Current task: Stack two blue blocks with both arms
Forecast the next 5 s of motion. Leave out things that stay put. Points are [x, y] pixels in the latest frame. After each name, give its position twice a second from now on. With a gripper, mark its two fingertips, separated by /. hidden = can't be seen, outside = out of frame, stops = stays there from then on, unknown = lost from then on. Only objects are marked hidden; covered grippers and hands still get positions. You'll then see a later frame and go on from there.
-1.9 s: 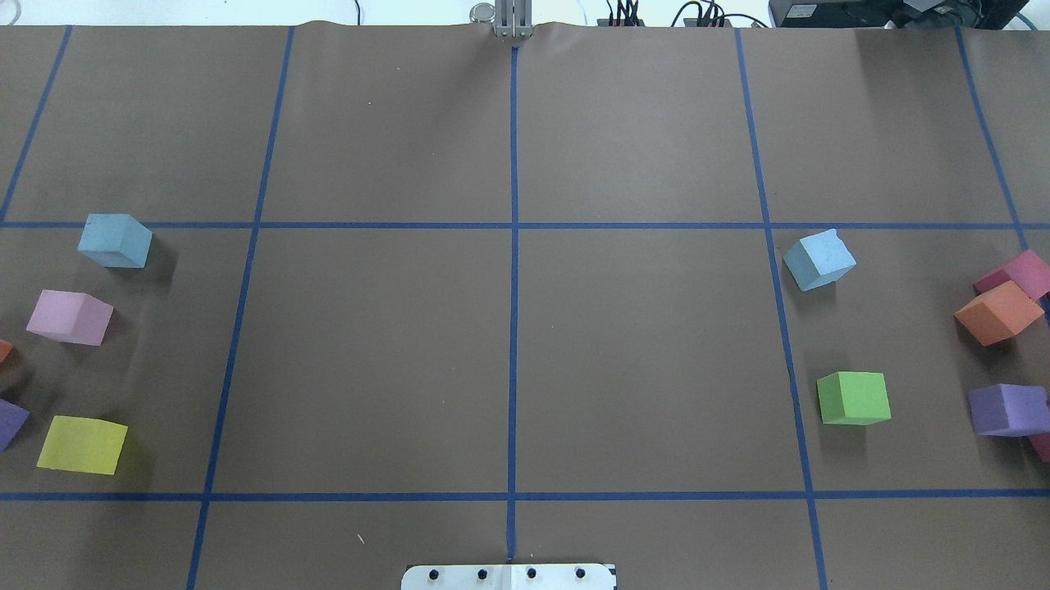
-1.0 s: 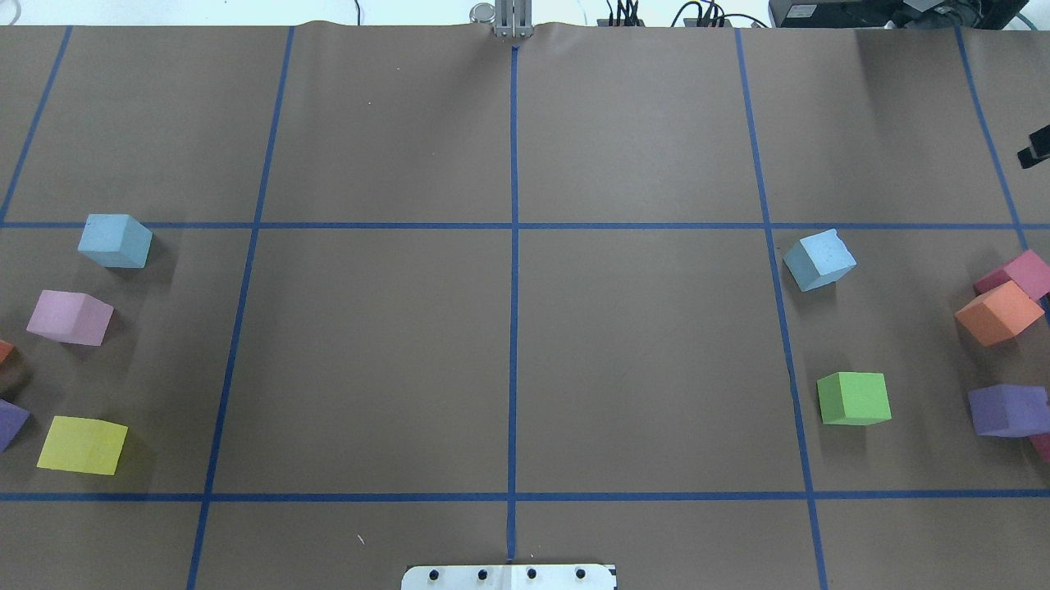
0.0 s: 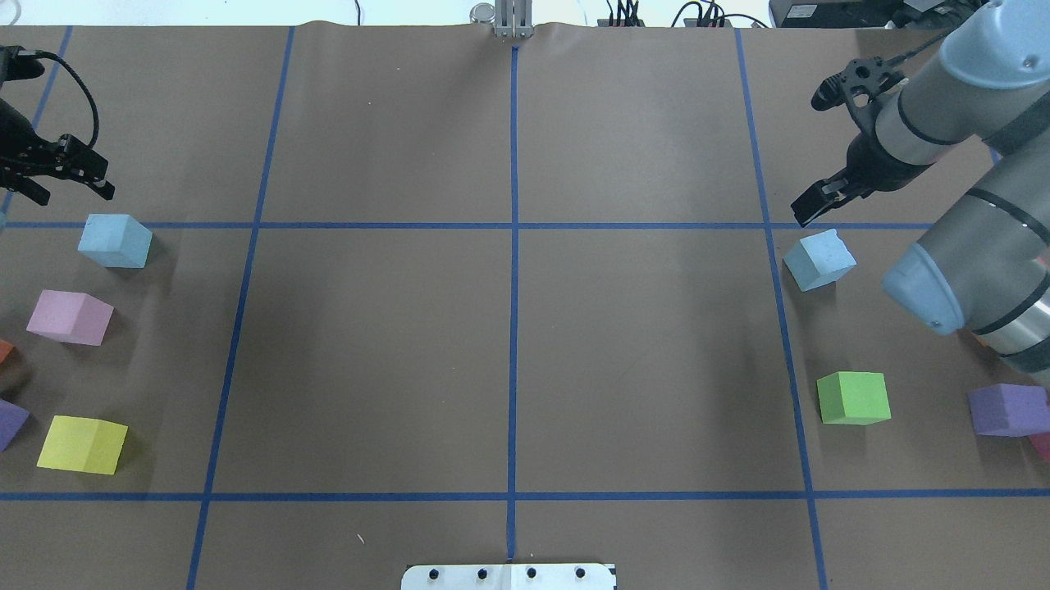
light blue block: [819, 259] [819, 259] [819, 259] [819, 259] [819, 259] [819, 259] [819, 259] [815, 258] [797, 249] [753, 222] [709, 209]
robot's left gripper: [47, 199]/[108, 194] [61, 209]/[121, 208] [61, 213]/[120, 213] [62, 214]/[120, 214] [66, 214]/[125, 214] [67, 215]/[125, 216] [67, 215]/[125, 215] [65, 215]/[123, 216] [58, 214]/[118, 217] [61, 231]/[120, 231] [75, 236]/[134, 234]
robot's right gripper: [804, 219]/[859, 192] [773, 237]/[830, 214] [788, 251]/[841, 227] [797, 259]/[851, 234] [804, 259]/[856, 238] [807, 260]/[859, 241] [806, 262]/[858, 244] [802, 265]/[844, 250] [783, 248]/[813, 237] [741, 221]/[772, 212] [689, 206]/[723, 200]

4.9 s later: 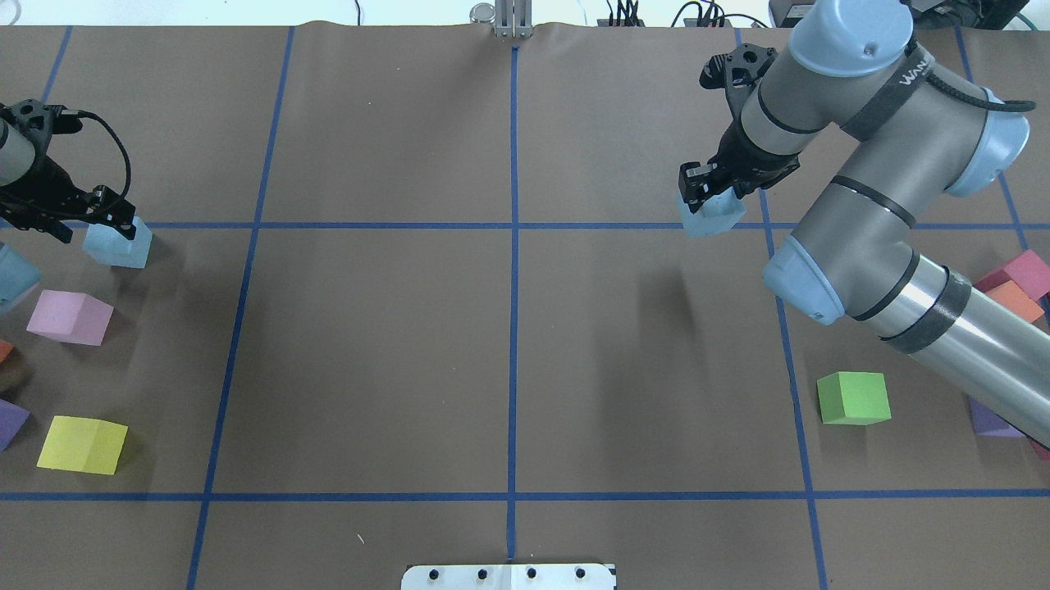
light blue block: [710, 208] [701, 213] [652, 219] [603, 227] [565, 240] [526, 254] [507, 264] [505, 271] stops
light blue block: [115, 241] [115, 241] [115, 241] [119, 237] [135, 223] [150, 209] [172, 191] [197, 170] [261, 156] [347, 155] [426, 182]
robot's left gripper: [72, 237]/[131, 235] [80, 234]/[139, 231] [77, 237]/[136, 234] [83, 242]/[138, 240] [104, 245]/[145, 244] [128, 218]/[168, 217] [173, 180]/[215, 174] [187, 169]/[229, 162] [223, 152]/[266, 143] [343, 161]/[386, 155] [438, 205]/[480, 199]
robot's right gripper: [694, 206]/[728, 200] [684, 208]/[718, 202] [662, 217]/[696, 211] [575, 218]/[610, 216] [516, 228]/[551, 227] [496, 248]/[529, 246] [493, 270]/[526, 267] [484, 272]/[533, 268] [496, 238]/[558, 236] [624, 153]/[687, 154] [708, 119]/[773, 120]

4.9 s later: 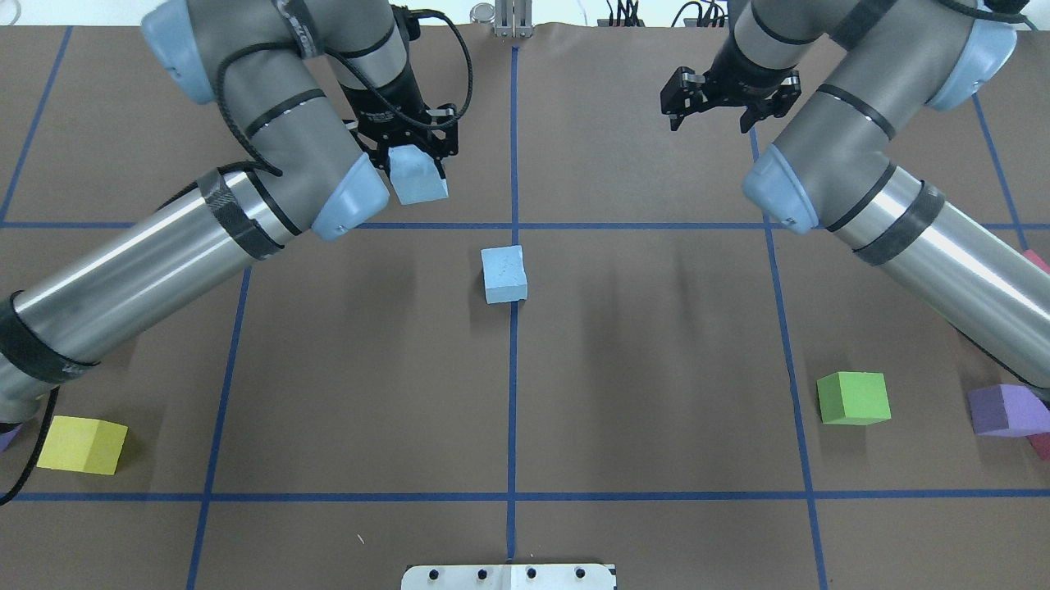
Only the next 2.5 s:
light blue block: [417, 174] [466, 217] [498, 246] [502, 250] stops
robot's left gripper: [424, 195]/[466, 189] [472, 236]/[513, 230] [477, 246]/[519, 240] [479, 255]/[524, 247] [475, 263]/[529, 255] [430, 210]/[497, 196]
robot's right gripper: [698, 120]/[763, 122] [720, 119]/[785, 117] [727, 123]/[791, 120] [727, 124]/[791, 121] [728, 124]/[791, 121] [757, 120]/[822, 117]

